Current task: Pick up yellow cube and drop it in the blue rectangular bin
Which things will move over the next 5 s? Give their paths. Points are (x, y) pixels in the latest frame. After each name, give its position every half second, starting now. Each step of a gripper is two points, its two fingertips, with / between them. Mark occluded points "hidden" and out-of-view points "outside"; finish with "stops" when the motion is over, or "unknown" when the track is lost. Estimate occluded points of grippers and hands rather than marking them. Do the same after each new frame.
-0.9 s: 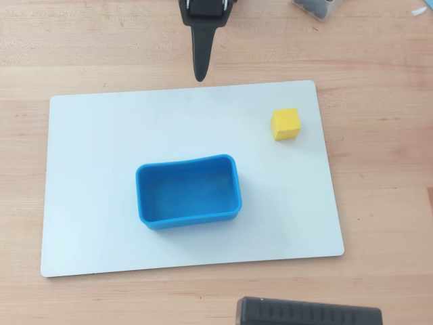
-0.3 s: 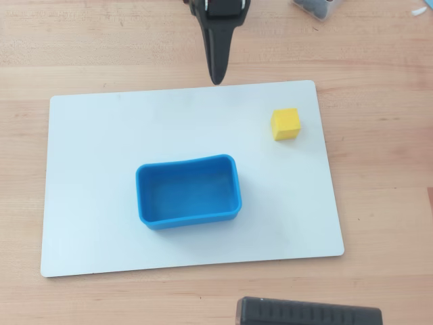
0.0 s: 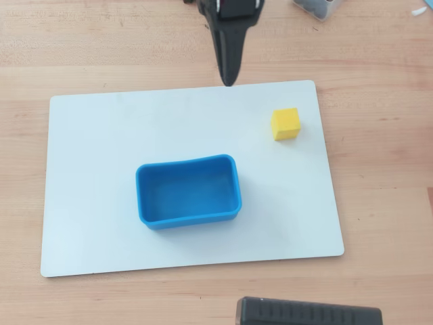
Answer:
yellow cube: (286, 124) (286, 124) (286, 124) (286, 124) (286, 124) (286, 124) (288, 124) (289, 125) (233, 151) (190, 169) (186, 180)
gripper: (228, 88)/(228, 88) (275, 111)/(276, 111) (289, 106)/(290, 108) (282, 104)/(289, 129) (279, 108)/(286, 134) (285, 113)/(292, 133) (285, 115)/(289, 128) (292, 122)/(296, 135) (238, 148)/(239, 162) (190, 170)/(188, 184) (184, 170)/(180, 190)

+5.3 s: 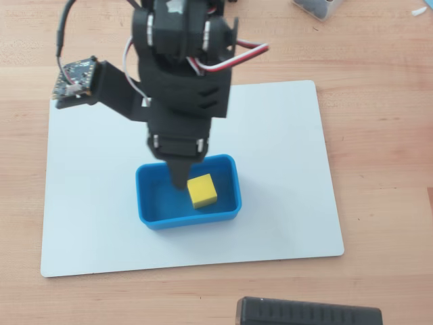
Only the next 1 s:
gripper: (187, 165)/(183, 183) (224, 109)/(224, 113) (219, 83)/(219, 83)

